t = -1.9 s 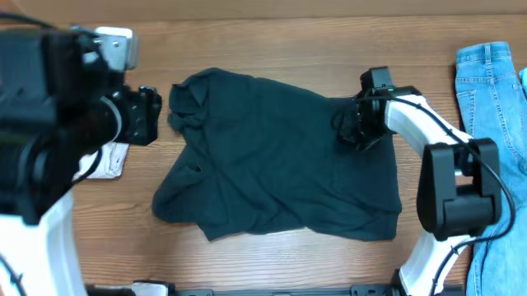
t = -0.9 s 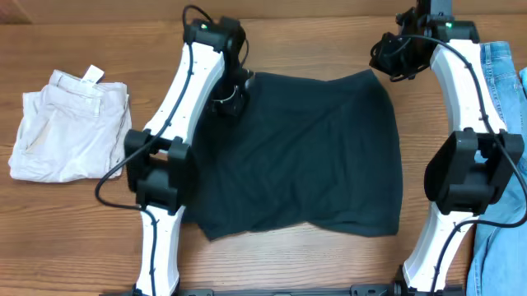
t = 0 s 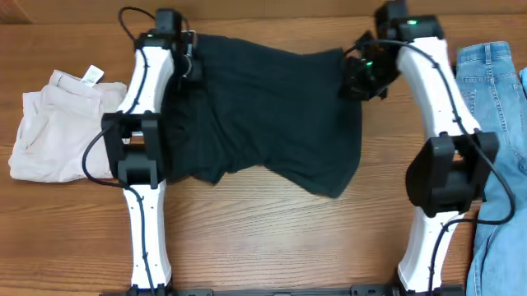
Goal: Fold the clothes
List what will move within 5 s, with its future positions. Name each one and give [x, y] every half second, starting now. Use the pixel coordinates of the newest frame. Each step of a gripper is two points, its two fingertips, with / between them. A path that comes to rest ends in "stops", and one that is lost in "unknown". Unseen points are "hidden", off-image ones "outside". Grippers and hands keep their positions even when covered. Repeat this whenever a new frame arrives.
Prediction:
robot's left gripper: [196, 77]/[196, 77] [173, 71]/[191, 71] [169, 55]/[192, 57] [162, 144]/[190, 147] [207, 182]/[230, 185] [198, 195]/[198, 195] [188, 165]/[209, 166] [209, 183]/[223, 186] [194, 184]/[194, 184] [162, 175]/[162, 175] [157, 178]/[157, 178]
robot's right gripper: [337, 99]/[340, 99] [332, 141]/[332, 141] [379, 109]/[389, 112] [366, 112]/[380, 117] [344, 116]/[365, 119] [340, 124]/[367, 130] [346, 177]/[370, 186] [340, 179]/[362, 190] [339, 172]/[359, 182] [372, 176]/[372, 176] [372, 156]/[394, 169]

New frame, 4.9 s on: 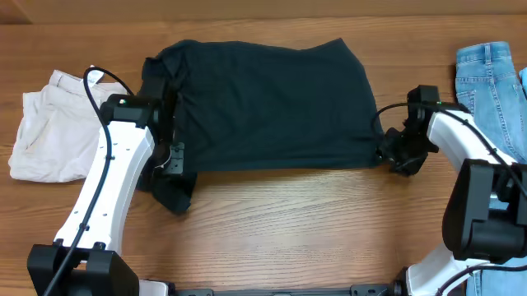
dark green t-shirt: [254, 111] [251, 109] [251, 115] [251, 120] [251, 120] [251, 120] [251, 120] [251, 120] [251, 121] [251, 121] [250, 113]
robot's left gripper: [159, 176]/[159, 176] [154, 180]/[154, 180] [149, 180]/[149, 180] stops
robot's right gripper: [375, 161]/[391, 172] [368, 133]/[386, 143] [402, 151]/[410, 159] [349, 137]/[366, 145] [359, 158]/[359, 158] [365, 137]/[382, 145] [340, 159]/[342, 160] [366, 121]/[366, 121] [347, 149]/[369, 158] [331, 161]/[332, 161] [380, 119]/[380, 119]

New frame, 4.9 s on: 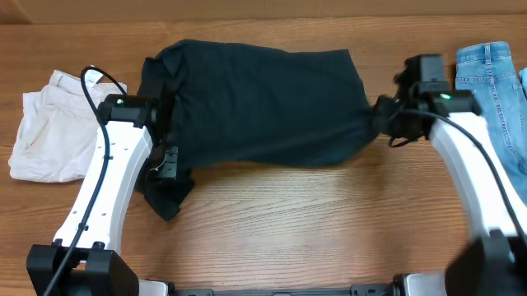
dark green t-shirt: [249, 112] [251, 119] [252, 127] [253, 131] [254, 127] [256, 122] [258, 124] [261, 126] [261, 124] [270, 125] [290, 133]
robot's left gripper: [148, 181]/[148, 181] [148, 181]/[148, 181] [148, 181]/[148, 181] [148, 181]/[148, 181] [148, 181]/[148, 181] [147, 181]/[148, 181] [143, 174]/[144, 174] [141, 164]/[141, 164] [136, 153]/[136, 153] [127, 134]/[128, 134] [141, 137]/[171, 139]
robot's right gripper: [377, 122]/[377, 122] [383, 160]/[391, 162] [368, 153]/[391, 162] [350, 179]/[371, 188] [360, 191]/[360, 191] [387, 140]/[387, 140] [423, 127]/[423, 128] [432, 129]/[432, 129] [428, 126]/[428, 126] [440, 104]/[440, 104] [455, 101]/[455, 101]

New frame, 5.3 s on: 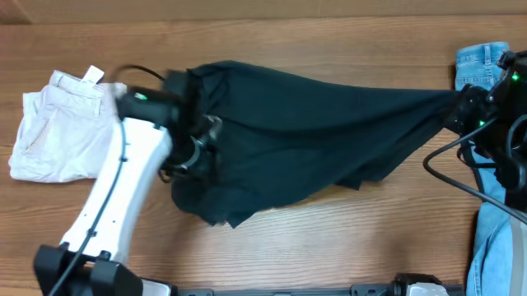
dark green t-shirt: [289, 136] [288, 136] [287, 136] [287, 136] [287, 136] [287, 136] [282, 135] [276, 133] [270, 135] [263, 141] [257, 144]
robot's left gripper: [195, 177]/[215, 181] [243, 215]/[255, 230] [231, 211]/[246, 225] [232, 213]/[241, 220] [232, 217]/[244, 227] [231, 215]/[247, 228] [231, 220]/[231, 220] [175, 159]/[176, 160] [129, 145]/[129, 145] [118, 132]/[118, 132] [117, 132]/[117, 132]
robot's right gripper: [455, 102]/[455, 102] [449, 104]/[449, 104] [449, 105]/[449, 105] [449, 105]/[449, 105] [449, 105]/[449, 105] [449, 105]/[449, 105] [449, 106]/[449, 106] [446, 111]/[446, 111] [440, 112]/[440, 112] [428, 138]/[428, 138] [411, 150]/[411, 150]

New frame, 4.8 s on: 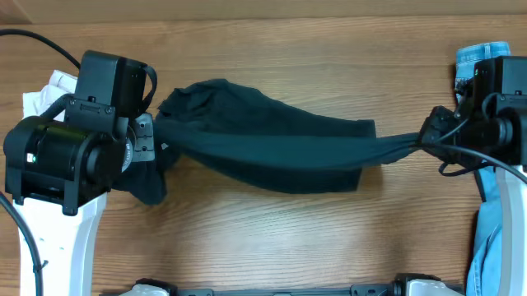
dark green t-shirt: [260, 143] [250, 145] [251, 146] [250, 146] [250, 146] [250, 146] [250, 146] [255, 143] [273, 134] [268, 135] [246, 145]
robot's left gripper: [117, 132]/[117, 132] [118, 131]/[119, 131] [130, 127]/[130, 127] [134, 124]/[134, 124] [134, 124]/[134, 124] [134, 124]/[134, 124] [134, 124]/[134, 124] [134, 125]/[134, 125] [123, 112]/[123, 112] [112, 110]/[113, 110] [112, 113]/[112, 113]
robot's right gripper: [421, 144]/[421, 144] [390, 159]/[391, 159] [379, 136]/[379, 137] [379, 139]/[379, 139] [352, 153]/[364, 159] [338, 143]/[350, 147] [339, 142]/[343, 143] [358, 119]/[358, 120] [422, 85]/[423, 85] [410, 92]/[410, 92] [376, 139]/[379, 140]

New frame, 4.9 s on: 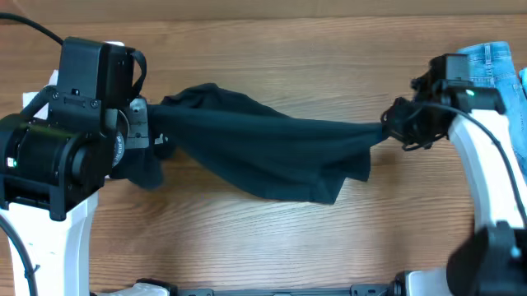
dark green t-shirt: [249, 145] [237, 147] [228, 149] [228, 149] [228, 149] [237, 151] [257, 144] [256, 148] [249, 154] stops
robot's left gripper: [111, 112]/[111, 112] [114, 112]/[114, 112] [114, 112]/[114, 112] [114, 112]/[114, 112] [115, 112]/[115, 112] [115, 112]/[116, 112] [116, 107]/[116, 107] [117, 108]/[117, 108] [126, 106]/[126, 106] stops
robot's right gripper: [383, 135]/[383, 135] [347, 147]/[363, 153] [309, 190]/[325, 192] [304, 191]/[315, 193] [306, 184]/[316, 184] [323, 169]/[323, 169] [383, 111]/[383, 111] [373, 158]/[373, 158] [348, 154]/[367, 161] [325, 157]/[335, 162] [324, 162]/[331, 166]

